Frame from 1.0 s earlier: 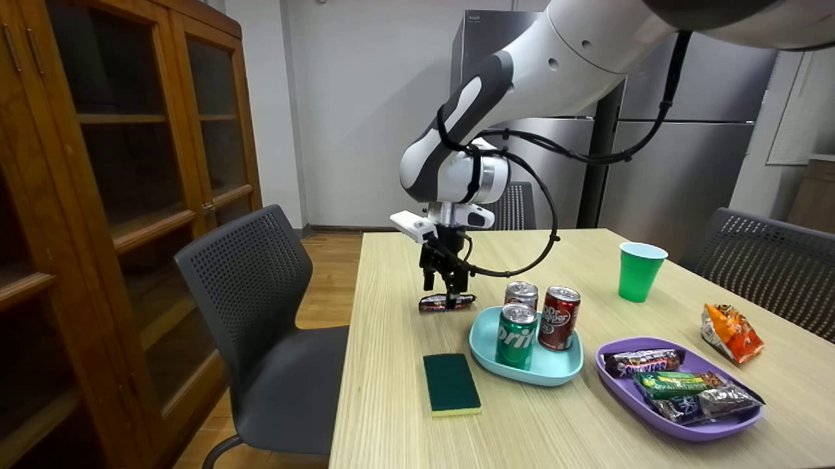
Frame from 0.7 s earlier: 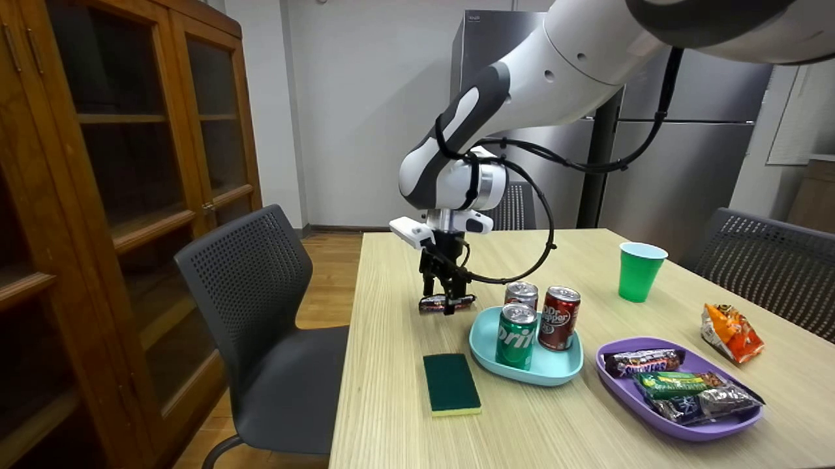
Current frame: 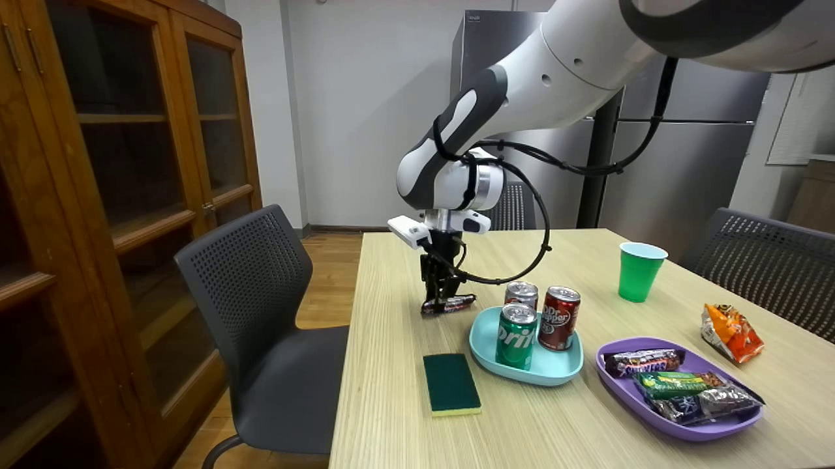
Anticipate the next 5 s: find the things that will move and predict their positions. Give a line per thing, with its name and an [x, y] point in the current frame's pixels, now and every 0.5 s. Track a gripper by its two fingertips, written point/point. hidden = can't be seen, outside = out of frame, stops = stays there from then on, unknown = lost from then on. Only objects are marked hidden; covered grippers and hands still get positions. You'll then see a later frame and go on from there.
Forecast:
Snickers candy bar: [447, 304] [447, 301] [452, 274] [476, 251] [511, 240] [553, 247] [600, 266] [630, 284] [648, 306] [665, 330] [677, 350]
gripper: [439, 313]/[430, 304] [437, 311]/[430, 305] [443, 283]/[436, 278] [456, 251]/[449, 246] [490, 240]/[483, 236] [551, 253]/[543, 248] [597, 273]/[587, 267] [618, 292]/[608, 285] [633, 311]/[623, 304] [653, 338]/[641, 330] [663, 359]/[651, 351]

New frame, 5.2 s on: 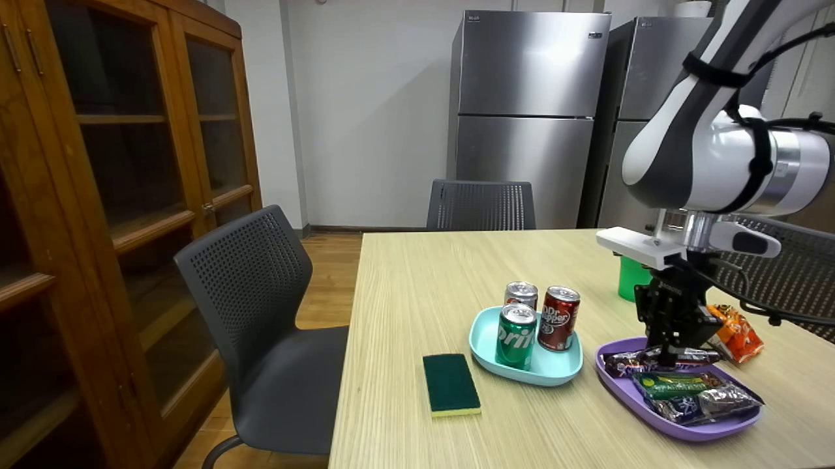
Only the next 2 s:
Snickers candy bar: [680, 357] [655, 361] stops
gripper: [666, 365]/[653, 356] [682, 366]/[644, 340] [699, 346]/[649, 313] [721, 325]/[656, 295] [743, 303]/[660, 278]

